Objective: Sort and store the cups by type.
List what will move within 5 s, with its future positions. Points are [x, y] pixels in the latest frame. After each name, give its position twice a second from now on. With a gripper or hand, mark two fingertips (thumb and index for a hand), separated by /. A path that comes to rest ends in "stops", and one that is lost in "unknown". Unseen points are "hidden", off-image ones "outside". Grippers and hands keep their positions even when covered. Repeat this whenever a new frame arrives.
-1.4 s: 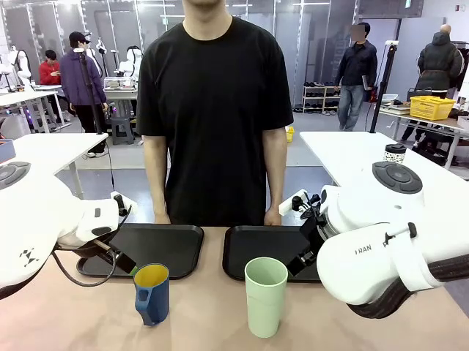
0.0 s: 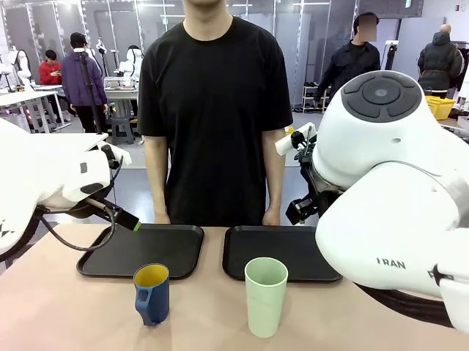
hand on the left: [169, 233]/[165, 242] [169, 233]/[165, 242] [169, 233]/[165, 242] [169, 233]/[164, 242] [169, 233]/[164, 242] [169, 233]/[164, 242] [168, 233]/[163, 242] [163, 231]/[158, 241] [158, 230]/[153, 240] [154, 231]/[149, 240] [160, 232]/[156, 241]
hand on the right: [264, 230]/[268, 240] [263, 230]/[268, 240] [263, 230]/[267, 240] [262, 230]/[267, 240] [262, 230]/[267, 240] [262, 230]/[267, 240] [262, 230]/[267, 240] [249, 206]/[260, 224] [236, 183]/[253, 209] [229, 184]/[247, 211] [232, 191]/[248, 218]
robot's left gripper: [136, 225]/[109, 211] [136, 221]/[107, 206] [134, 226]/[107, 212] [110, 229]/[85, 217] [84, 234]/[56, 232] [86, 235]/[57, 236] stops
robot's right gripper: [337, 198]/[301, 217] [338, 198]/[302, 218] [333, 201]/[300, 222] [353, 212]/[325, 231] [387, 227]/[357, 237] [390, 237]/[358, 243] stops

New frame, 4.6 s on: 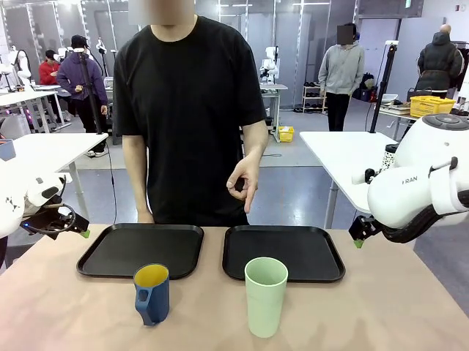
hand on the left: [154, 231]/[149, 241] [162, 232]/[157, 242] [168, 233]/[163, 243] stops
hand on the right: [228, 186]/[246, 212] [232, 191]/[249, 218] [234, 191]/[249, 219] [235, 193]/[250, 222] [235, 194]/[250, 223] [233, 193]/[247, 223] stops
robot's right gripper: [391, 238]/[358, 244] [389, 235]/[360, 245] [370, 232]/[363, 257] [367, 235]/[370, 263] [359, 242]/[367, 271] [332, 261]/[346, 293] [313, 266]/[321, 297] [300, 273]/[307, 306] [295, 259]/[301, 290] [294, 262]/[301, 293] [281, 260]/[291, 290]

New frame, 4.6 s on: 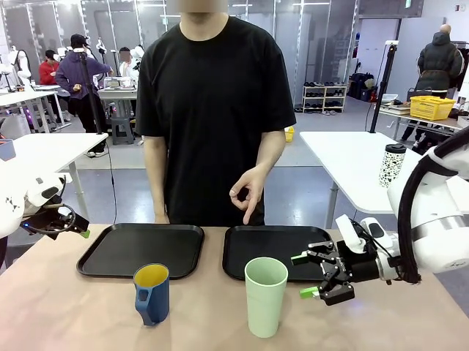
light green cup: [265, 296] [265, 296] [265, 296] [265, 296] [262, 295] [259, 297] [257, 298] [257, 298] [256, 296] [255, 293] [259, 286]
hand on the right: [232, 195]/[245, 224] [231, 195]/[245, 224] [230, 195]/[244, 224] [230, 197]/[244, 226] [232, 197]/[246, 226] [232, 197]/[246, 226] [231, 196]/[245, 225] [231, 195]/[245, 224] [239, 205]/[251, 227] [248, 216]/[257, 230] [256, 224]/[263, 233]
robot's right gripper: [293, 263]/[300, 293] [279, 260]/[290, 290] [276, 269]/[290, 300] [270, 273]/[283, 303] [262, 274]/[276, 304] [255, 276]/[270, 306] [248, 283]/[264, 313] [243, 287]/[260, 316] [239, 288]/[254, 313] [238, 289]/[251, 309] [244, 276]/[260, 303]

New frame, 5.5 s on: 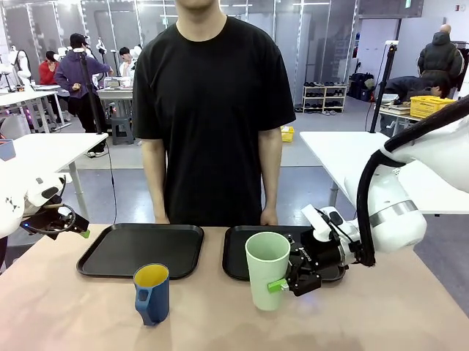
light green cup: [267, 270] [266, 272] [266, 273] [266, 273] [266, 272] [277, 242] [283, 226] [285, 219] [286, 220] [284, 230] [283, 233]
hand on the left: [169, 234]/[165, 243] [169, 234]/[165, 243] [169, 233]/[164, 243] [165, 231]/[160, 241] [158, 230]/[153, 240] [162, 230]/[157, 240] [165, 231]/[161, 240] [168, 232]/[164, 241] stops
hand on the right: [262, 227]/[267, 236] [261, 227]/[266, 236] [254, 221]/[259, 230] [237, 180]/[248, 204] [232, 186]/[247, 209] [233, 189]/[247, 212] [234, 190]/[247, 215] stops
robot's right gripper: [253, 260]/[266, 287] [252, 262]/[265, 290] [252, 263]/[265, 290] [252, 263]/[265, 290] [252, 262]/[266, 289] [266, 231]/[275, 254] [277, 207]/[282, 225] [280, 202]/[282, 217] [280, 211]/[281, 226] [278, 220]/[278, 235] [277, 224]/[277, 238]

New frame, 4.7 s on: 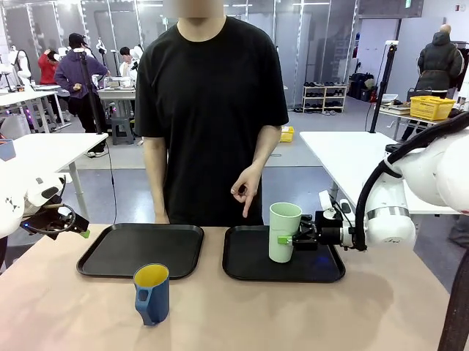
hand on the left: [169, 233]/[165, 242] [169, 233]/[164, 242] [169, 233]/[164, 243] [169, 234]/[165, 243] [170, 234]/[165, 243] [170, 234]/[166, 243] [171, 234]/[166, 243] [168, 217]/[162, 227] [160, 176]/[152, 186] [158, 154]/[147, 168] [176, 200]/[159, 227]
hand on the right: [233, 192]/[245, 216] [233, 192]/[245, 216] [259, 224]/[265, 234] [261, 225]/[267, 235] [264, 225]/[270, 235] [265, 225]/[270, 235] [265, 225]/[270, 235] [264, 225]/[270, 235] [263, 225]/[269, 235] [260, 225]/[267, 233] [254, 223]/[260, 226]
robot's right gripper: [278, 223]/[278, 237] [278, 224]/[278, 240] [279, 230]/[279, 245] [291, 234]/[290, 248] [314, 235]/[311, 250] [339, 233]/[332, 250] [352, 234]/[346, 255] stops

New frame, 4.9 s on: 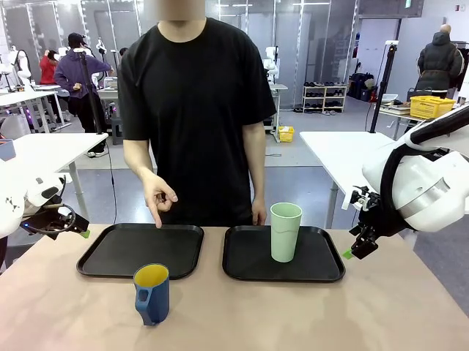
hand on the left: [176, 200]/[159, 227] [176, 200]/[160, 227] [181, 199]/[164, 226] [186, 199]/[168, 225] [191, 199]/[171, 224] stops
hand on the right: [254, 223]/[261, 226] [254, 221]/[258, 224] [258, 222]/[263, 228] [262, 223]/[267, 231] [266, 224]/[272, 235] stops
robot's left gripper: [86, 236]/[57, 237] [85, 240]/[57, 237] [68, 250]/[60, 230] [53, 283]/[75, 256] [56, 284]/[77, 256] [73, 298]/[94, 268] [95, 310]/[112, 276] [107, 311]/[121, 276] [114, 309]/[127, 277] [114, 308]/[127, 275] [124, 312]/[137, 282]

